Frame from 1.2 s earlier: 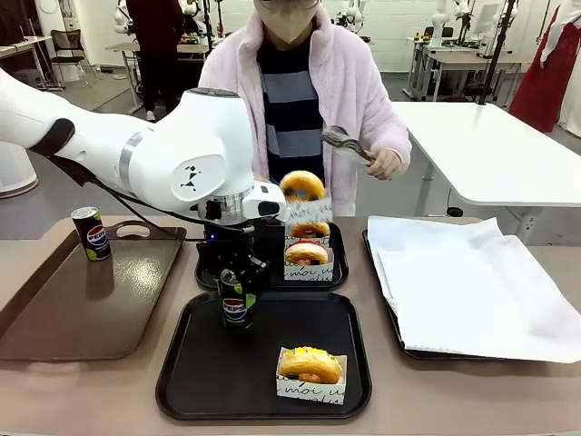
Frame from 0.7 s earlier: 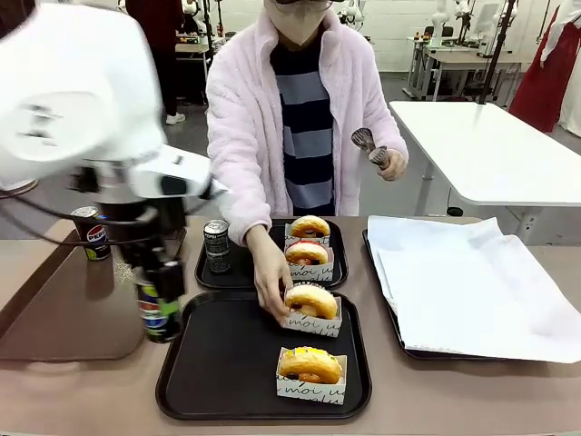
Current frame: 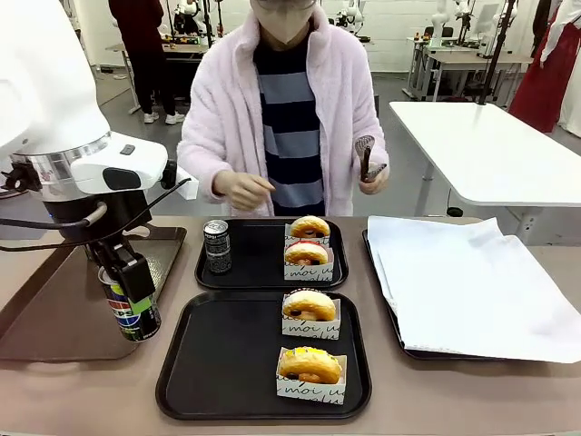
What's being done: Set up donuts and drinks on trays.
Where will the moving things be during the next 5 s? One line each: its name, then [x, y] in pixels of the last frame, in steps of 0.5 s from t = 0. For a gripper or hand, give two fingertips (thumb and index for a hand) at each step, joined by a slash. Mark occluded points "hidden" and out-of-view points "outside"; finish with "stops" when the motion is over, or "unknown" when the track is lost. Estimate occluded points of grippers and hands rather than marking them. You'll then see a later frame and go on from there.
black Pepsi can: [130, 304] [179, 306] [208, 317] [211, 325] stops
hand on the left: [274, 189]/[266, 196] [232, 181]/[230, 191] [224, 182]/[219, 187] [226, 183]/[221, 189] [242, 183]/[237, 188] [250, 183]/[244, 186] stops
hand on the right: [369, 174]/[360, 185] [343, 180]/[334, 191] [332, 179]/[323, 189] [332, 179]/[322, 189] [342, 180]/[332, 190] stops
robot's left gripper: [142, 310]/[124, 289] [193, 312]/[172, 296] [221, 326]/[200, 312] [227, 331]/[197, 311] [229, 329]/[196, 308] [221, 310]/[186, 289] [197, 290]/[159, 268] [200, 295]/[162, 273] [107, 263]/[62, 256] [49, 259]/outside [48, 257]/outside

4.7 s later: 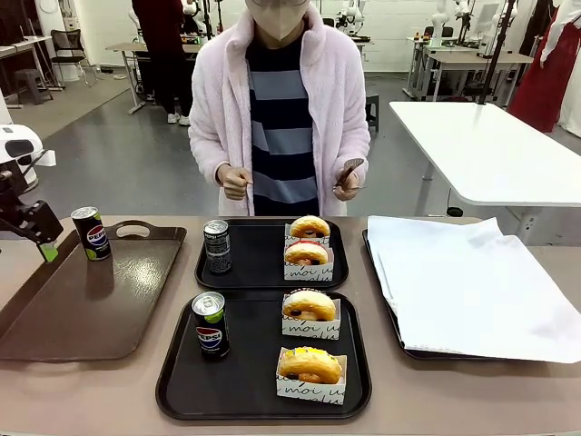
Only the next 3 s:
robot's left gripper: [49, 258]/outside [51, 252]/[1, 257] [13, 210]/outside outside outside stops

